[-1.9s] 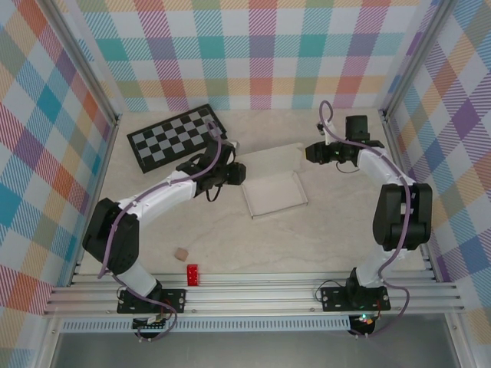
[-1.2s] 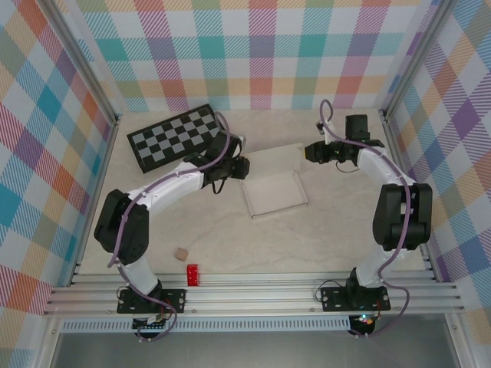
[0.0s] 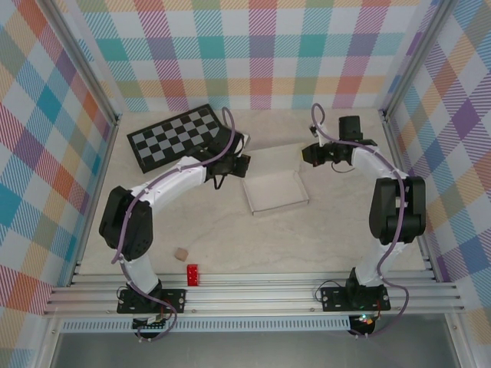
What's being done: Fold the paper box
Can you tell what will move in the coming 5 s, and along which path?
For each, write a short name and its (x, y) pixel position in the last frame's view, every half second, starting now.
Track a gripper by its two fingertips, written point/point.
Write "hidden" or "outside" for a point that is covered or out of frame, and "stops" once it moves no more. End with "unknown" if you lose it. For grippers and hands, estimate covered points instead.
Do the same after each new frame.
white paper box: (273, 179) (273, 182) (273, 190) (273, 204) (271, 204) (269, 203) stops
robot's left gripper: (243, 165)/(243, 165) (243, 162)/(243, 162) (244, 176)/(244, 176) (244, 210)/(244, 210) (243, 216)/(243, 216) (237, 216)/(237, 216) (237, 216)/(237, 216) (240, 216)/(240, 216) (227, 215)/(239, 220) (245, 202)/(247, 202) (252, 207)/(253, 207)
robot's right gripper: (299, 155)/(300, 155) (297, 160)/(297, 160) (298, 172)/(298, 172) (298, 204)/(298, 204) (299, 217)/(300, 217) (308, 216)/(314, 216) (290, 199)/(291, 199) (287, 207)/(288, 207) stops

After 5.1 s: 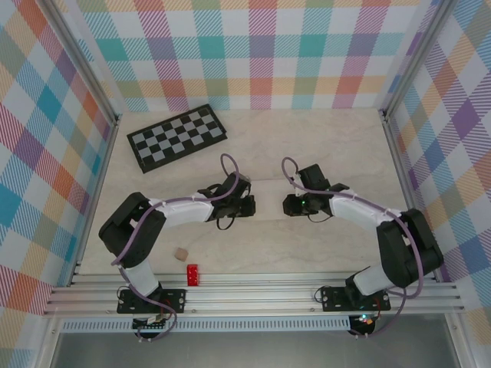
white paper box: (269, 200) (270, 199) (270, 199) (269, 195) (265, 193) (260, 203) (261, 216) (262, 216) (263, 218) stops
robot's left gripper: (251, 209)/(253, 209) (252, 208)/(253, 208) (252, 208)/(253, 208) (251, 207)/(252, 207) (223, 183)/(225, 182) (207, 206)/(209, 205) (205, 203)/(207, 202) (231, 201)/(232, 201) (237, 202)/(238, 202) (219, 230)/(223, 228) (227, 234)/(237, 227)
robot's right gripper: (285, 209)/(288, 209) (279, 220)/(280, 210) (281, 220)/(280, 211) (276, 214)/(275, 210) (273, 209)/(273, 209) (270, 210)/(270, 210) (275, 224)/(275, 224) (276, 235)/(274, 229) (279, 222)/(279, 208) (292, 202)/(303, 199) (290, 213)/(301, 216)

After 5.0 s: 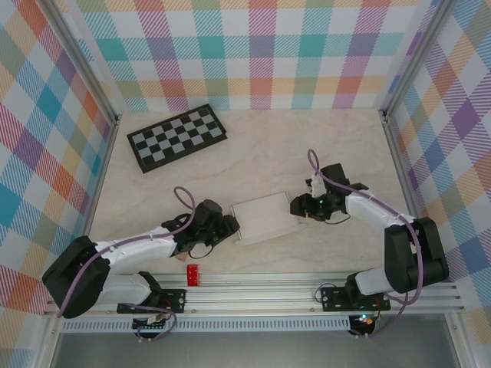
white paper box: (265, 219) (266, 219) (269, 210) (272, 201) (276, 222) stops
robot's left gripper: (226, 234)/(236, 227) (238, 236)/(248, 230) (243, 228)/(254, 222) (244, 222)/(255, 217) (242, 229)/(253, 225) (259, 190)/(268, 190) (270, 210)/(277, 212) (267, 214)/(274, 217) (264, 194)/(272, 196) (261, 203)/(269, 205) (262, 203)/(269, 205)
robot's right gripper: (290, 212)/(301, 215) (290, 219)/(300, 222) (292, 202)/(302, 205) (294, 194)/(303, 197) (300, 212)/(311, 214) (309, 211)/(322, 214) (307, 233)/(322, 244) (305, 232)/(319, 248) (305, 230)/(318, 248) (302, 230)/(316, 248) (300, 230)/(315, 248)

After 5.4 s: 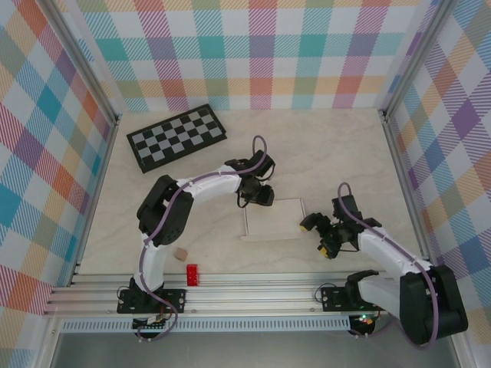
white paper box: (275, 219) (275, 219) (294, 241) (308, 257) (307, 256) (301, 251) (295, 245) (291, 240) (290, 241) (283, 245) (284, 247)
robot's left gripper: (261, 202)/(268, 203) (260, 201)/(267, 203) (256, 205)/(263, 206) (254, 205)/(261, 205) (231, 194)/(239, 193) (225, 205)/(233, 204) (223, 215)/(232, 212) (235, 227)/(248, 220) (245, 243)/(260, 235) (242, 247)/(255, 240) (245, 244)/(258, 236)
robot's right gripper: (300, 229)/(315, 248) (300, 227)/(314, 248) (284, 167)/(291, 177) (295, 183)/(311, 187) (289, 235)/(301, 231) (289, 255)/(301, 253) (267, 227)/(282, 226) (292, 207)/(316, 210) (287, 221)/(309, 228) (284, 229)/(302, 236) (295, 230)/(315, 235)

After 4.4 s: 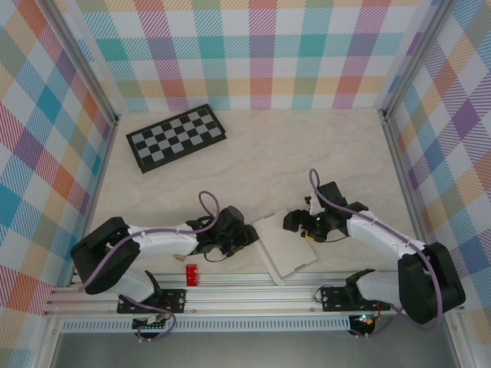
white paper box: (282, 245) (285, 247) (281, 246) (282, 241) (272, 241) (266, 241) (260, 241) (260, 241) (261, 239) (267, 228) (273, 218)
robot's left gripper: (242, 247)/(255, 239) (243, 246)/(256, 238) (248, 246)/(259, 240) (256, 235)/(264, 231) (246, 223)/(253, 221) (208, 243)/(220, 237) (223, 260)/(234, 252) (243, 264)/(254, 254) (222, 254)/(233, 242) (207, 248)/(217, 236) (213, 248)/(224, 236)
robot's right gripper: (284, 228)/(301, 235) (294, 225)/(315, 229) (292, 245)/(307, 251) (291, 243)/(303, 251) (284, 242)/(295, 251) (261, 240)/(274, 247) (256, 185)/(273, 182) (251, 192)/(266, 186) (255, 207)/(269, 199) (257, 218)/(267, 206) (275, 195)/(292, 193)

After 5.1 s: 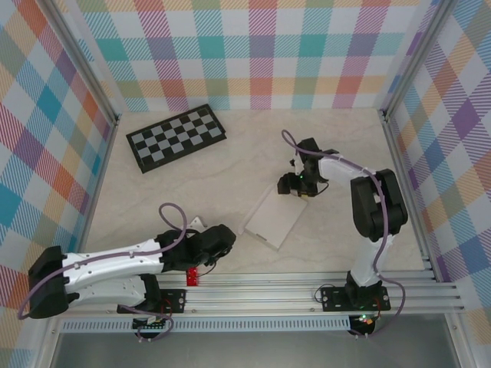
white paper box: (274, 215) (270, 221) (268, 225) (260, 221) (261, 201) (263, 189) (263, 191) (265, 200) (268, 204) (268, 208) (267, 209)
robot's left gripper: (218, 248)/(229, 236) (235, 248)/(247, 236) (235, 243)/(245, 233) (229, 230)/(235, 226) (232, 215)/(238, 215) (231, 199)/(238, 202) (233, 204)/(237, 207) (237, 212)/(241, 216) (238, 219)/(242, 223) (235, 220)/(239, 224) (209, 207)/(221, 212)
robot's right gripper: (281, 193)/(297, 195) (273, 199)/(289, 202) (266, 199)/(280, 199) (264, 199)/(274, 197) (265, 179)/(275, 173) (270, 180)/(281, 174) (274, 185)/(285, 178) (279, 194)/(291, 187) (283, 203)/(296, 195) (291, 203)/(310, 196) (297, 183)/(314, 174)

